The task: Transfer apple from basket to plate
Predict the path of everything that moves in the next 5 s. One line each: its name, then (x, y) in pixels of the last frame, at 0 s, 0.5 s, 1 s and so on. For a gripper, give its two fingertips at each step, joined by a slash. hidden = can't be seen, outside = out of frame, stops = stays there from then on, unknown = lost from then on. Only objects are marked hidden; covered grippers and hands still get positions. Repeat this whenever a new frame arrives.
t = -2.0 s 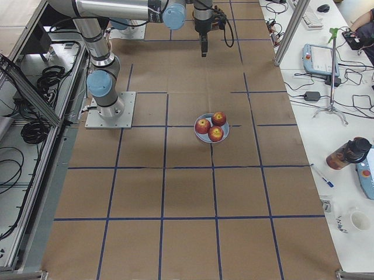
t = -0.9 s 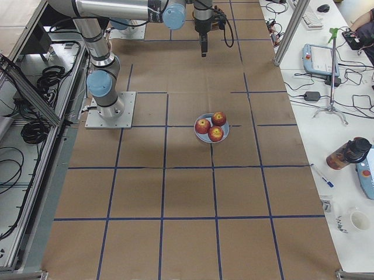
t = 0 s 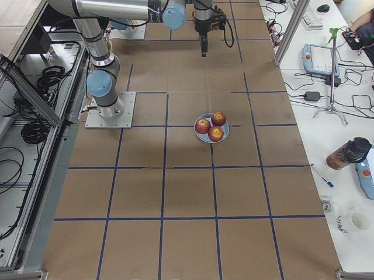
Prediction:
red-yellow apple: hidden hidden hidden hidden hidden hidden hidden hidden hidden (208, 43) (207, 53)
robot's left gripper: outside outside outside/(201, 1) (208, 7)/(204, 13) (212, 14)/(207, 20) (211, 18)/(207, 23) (211, 19)/(208, 23) (214, 14)/(212, 18) (211, 30)/(210, 34) (207, 46)/(206, 51) (207, 59)/(206, 64)

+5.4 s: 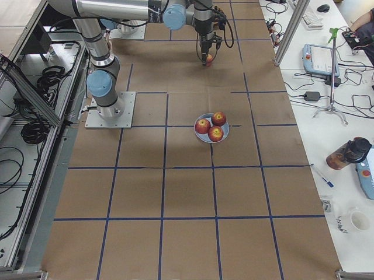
red-yellow apple: (207, 60) (207, 60) (207, 60) (207, 60) (207, 60) (207, 60) (207, 60) (208, 58) (209, 57) (211, 67) (213, 78)
robot's left gripper: (207, 60)/(206, 65) (210, 44)/(208, 53) (207, 4)/(206, 11) outside outside outside outside outside stops
robot's right gripper: (203, 45)/(204, 57) (203, 45)/(204, 57) (203, 45)/(205, 56) (206, 39)/(207, 49) (207, 38)/(208, 48) (208, 46)/(208, 55) (208, 54)/(209, 62) (208, 58)/(209, 65) (210, 54)/(211, 59) (213, 53)/(214, 58) (214, 75)/(216, 81)

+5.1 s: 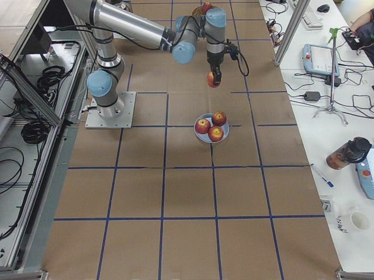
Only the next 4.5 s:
red-yellow apple: (213, 79) (214, 94) (214, 109) (214, 119) stops
robot's right gripper: (214, 80)/(216, 86) (213, 105)/(215, 113) (214, 115)/(217, 123) (214, 118)/(216, 126) (214, 113)/(218, 127) (216, 99)/(222, 112) (212, 70)/(216, 83) (203, 51)/(206, 63) (200, 47)/(202, 59) (201, 49)/(203, 60)

